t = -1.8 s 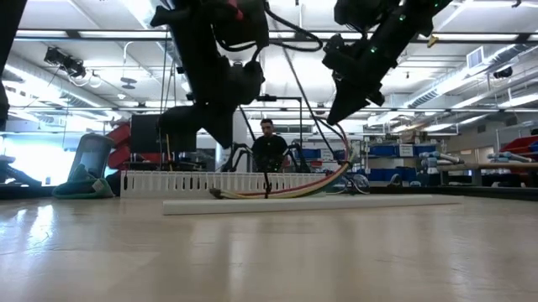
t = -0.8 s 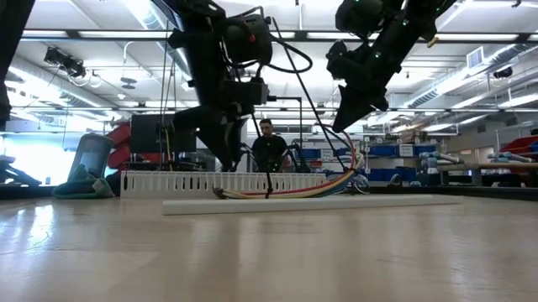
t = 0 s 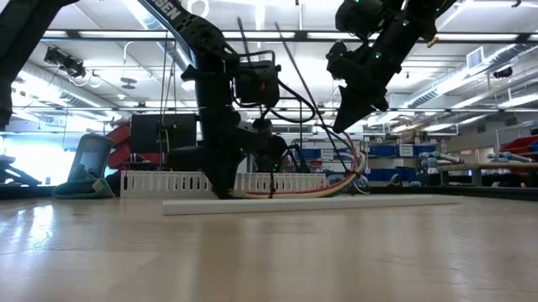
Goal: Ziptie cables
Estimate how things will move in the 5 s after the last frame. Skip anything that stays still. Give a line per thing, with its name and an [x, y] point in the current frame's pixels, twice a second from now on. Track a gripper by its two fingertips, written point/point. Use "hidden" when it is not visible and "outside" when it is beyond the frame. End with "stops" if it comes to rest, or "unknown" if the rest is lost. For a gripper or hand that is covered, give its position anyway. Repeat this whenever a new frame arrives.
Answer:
multicolored cable bundle with zip ties: [304, 191] [305, 190] [287, 170] [262, 164] [246, 172] [239, 178] [235, 181] [235, 182] stops
robot's left gripper: [226, 199]/[223, 201] [221, 182]/[220, 183] [206, 137]/[205, 138] [177, 129]/[176, 130] [164, 157]/[164, 158] [162, 170]/[161, 173] [157, 168]/[154, 176] [161, 143]/[159, 150] [170, 151]/[168, 157] [169, 157]/[169, 158] [149, 184]/[149, 185]
robot's right gripper: [334, 130]/[334, 130] [333, 129]/[333, 129] [313, 110]/[313, 110] [301, 101]/[301, 101] [287, 131]/[287, 131] [292, 149]/[292, 149] [290, 148]/[294, 151] [289, 138]/[294, 142] [306, 134]/[309, 139] [289, 136]/[290, 137] [316, 161]/[316, 162]

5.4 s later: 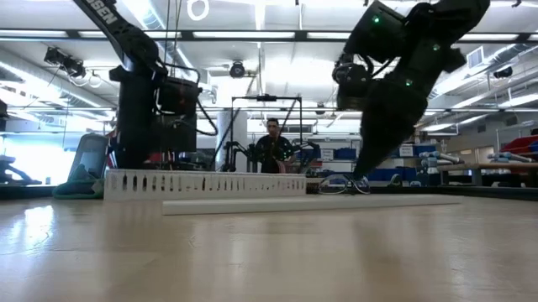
multicolored cable bundle with zip ties: [217, 182] [227, 183] [237, 183] [245, 184] stops
white slotted cable duct: [205, 185] [221, 186] [237, 186] [250, 186] stops
long white duct cover: [313, 204] [312, 204] [310, 204] [309, 205] [309, 205] [309, 205] [309, 205] [309, 205] [322, 198] [346, 173] [350, 164]
robot's left gripper: [126, 194]/[126, 194] [213, 171]/[213, 171] [274, 155]/[274, 155] [241, 139]/[241, 139] [203, 138]/[203, 138] [167, 142]/[167, 142] [175, 155]/[175, 154] [181, 143]/[181, 142] [185, 138]/[186, 138] [204, 124]/[205, 124] [245, 168]/[246, 169]
robot's right gripper: [353, 177]/[353, 177] [344, 168]/[344, 168] [376, 157]/[376, 157] [415, 165]/[415, 165] [374, 146]/[374, 146] [322, 157]/[321, 157] [313, 189]/[302, 183] [327, 205]/[319, 200] [331, 207]/[331, 207] [372, 144]/[372, 144] [375, 142]/[375, 142]

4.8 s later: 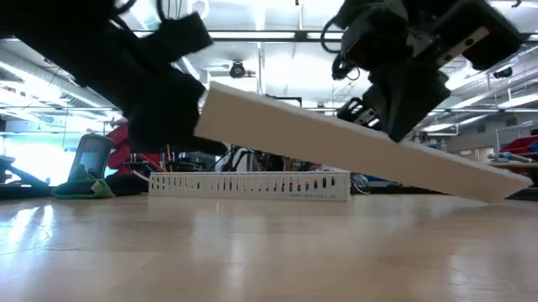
long white duct cover: [356, 151] [339, 184] [325, 211] [325, 211] [325, 212] [343, 192] [366, 179] [359, 203] [358, 203] [355, 187] [359, 133]
robot's left gripper: [225, 150]/[225, 150] [257, 188]/[257, 189] [255, 193]/[255, 193] [275, 182]/[276, 182] [280, 182]/[280, 182] [271, 197]/[271, 197] [271, 170]/[272, 170] [252, 118]/[252, 119] [219, 156]/[220, 156] [197, 184]/[197, 185] [193, 199]/[193, 199]
robot's right gripper: [388, 138]/[388, 138] [349, 146]/[349, 146] [372, 178]/[372, 178] [376, 181]/[375, 181] [387, 188]/[371, 184] [383, 202]/[382, 202] [367, 136]/[367, 136] [367, 140]/[367, 140] [398, 190]/[390, 188] [389, 208]/[388, 208] [362, 124]/[362, 124]

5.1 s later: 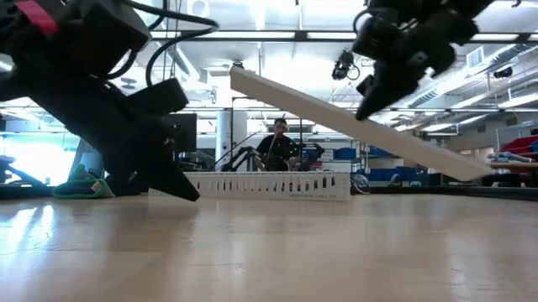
long white duct cover: [358, 127] [342, 152] [327, 174] [320, 175] [313, 176] [308, 176] [308, 176] [308, 176] [308, 176] [305, 176] [303, 176]
robot's left gripper: [195, 198]/[196, 198] [209, 205]/[209, 205] [207, 185]/[207, 185] [208, 180]/[208, 180] [212, 179]/[212, 179] [217, 179]/[217, 179] [213, 186]/[212, 186] [214, 176]/[214, 176] [219, 155]/[219, 155] [219, 154]/[219, 154] [222, 149]/[222, 149]
robot's right gripper: [357, 118]/[357, 118] [326, 127]/[326, 127] [307, 156]/[307, 156] [302, 137]/[302, 151] [298, 132]/[295, 149] [298, 138]/[297, 150] [356, 115]/[355, 121] [441, 155]/[441, 156] [427, 178]/[428, 174] [416, 183]/[416, 180] [397, 180]/[397, 177]

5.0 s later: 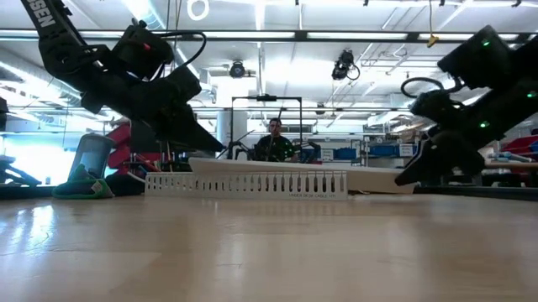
long white duct cover: [303, 176] [303, 148] [319, 133] [351, 180] [357, 186] [364, 198] stops
robot's left gripper: [222, 149]/[222, 148] [224, 145]/[224, 145] [219, 133]/[219, 133] [192, 146]/[192, 146] [193, 145]/[193, 145] [192, 145]/[192, 145] [193, 145]/[193, 145] [192, 146]/[192, 146] [191, 147]/[191, 147] [189, 151]/[189, 151] [188, 151]/[188, 151]
robot's right gripper: [396, 181]/[395, 178] [375, 151]/[375, 152] [414, 141]/[414, 142] [479, 167]/[479, 168] [495, 190]/[494, 193] [488, 198]/[485, 213] [462, 181]/[460, 188] [343, 70]/[344, 73] [301, 121]/[304, 121] [289, 124]/[293, 125] [294, 143]/[301, 147]

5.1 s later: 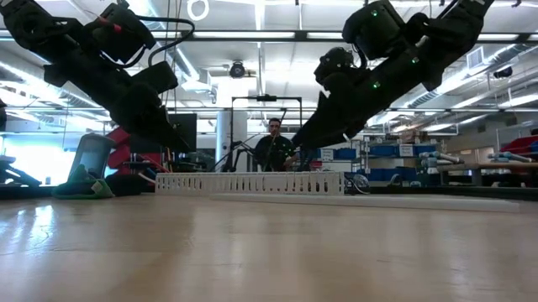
robot's left gripper: [188, 151]/[188, 151] [191, 148]/[191, 148] [188, 152]/[188, 152] [176, 163]/[176, 163] [175, 164]/[175, 164] [175, 164]/[175, 165] [177, 163]/[177, 163] [177, 163]/[177, 163] [179, 161]/[179, 161] [187, 153]/[186, 153] [192, 147]/[192, 148]
robot's right gripper: [293, 142]/[300, 147] [279, 121]/[286, 133] [241, 170]/[255, 173] [226, 176]/[240, 175] [215, 168]/[230, 171] [223, 192]/[242, 191] [234, 203]/[249, 199] [236, 204]/[247, 201] [237, 205]/[247, 202] [239, 205]/[249, 202] [246, 199]/[255, 197]

